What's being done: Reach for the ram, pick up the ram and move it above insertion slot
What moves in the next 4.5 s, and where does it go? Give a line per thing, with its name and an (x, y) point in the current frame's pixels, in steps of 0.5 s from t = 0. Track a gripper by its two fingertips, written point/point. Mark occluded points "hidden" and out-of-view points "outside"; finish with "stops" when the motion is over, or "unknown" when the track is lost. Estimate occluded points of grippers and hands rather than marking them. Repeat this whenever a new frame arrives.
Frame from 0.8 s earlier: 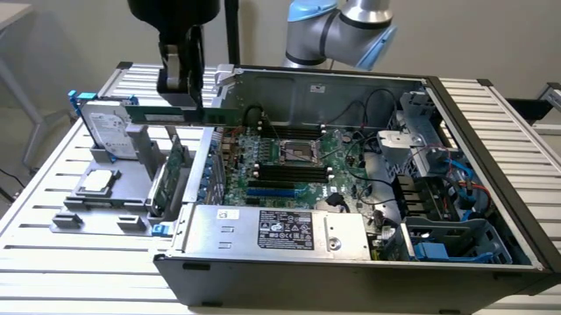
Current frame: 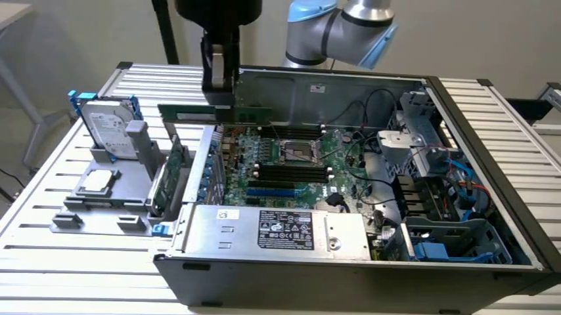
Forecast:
green RAM stick: (215, 115) (232, 113) (249, 111) (266, 108) (280, 106) (292, 106) (302, 108) (307, 111) (311, 113) (312, 113)
gripper: (227, 116)/(227, 118) (247, 114)/(247, 116) (265, 112)/(265, 114) (279, 110)/(279, 112) (291, 108)/(291, 110) (301, 107)/(302, 109) (311, 110)/(311, 111) (317, 113)/(318, 115) stops

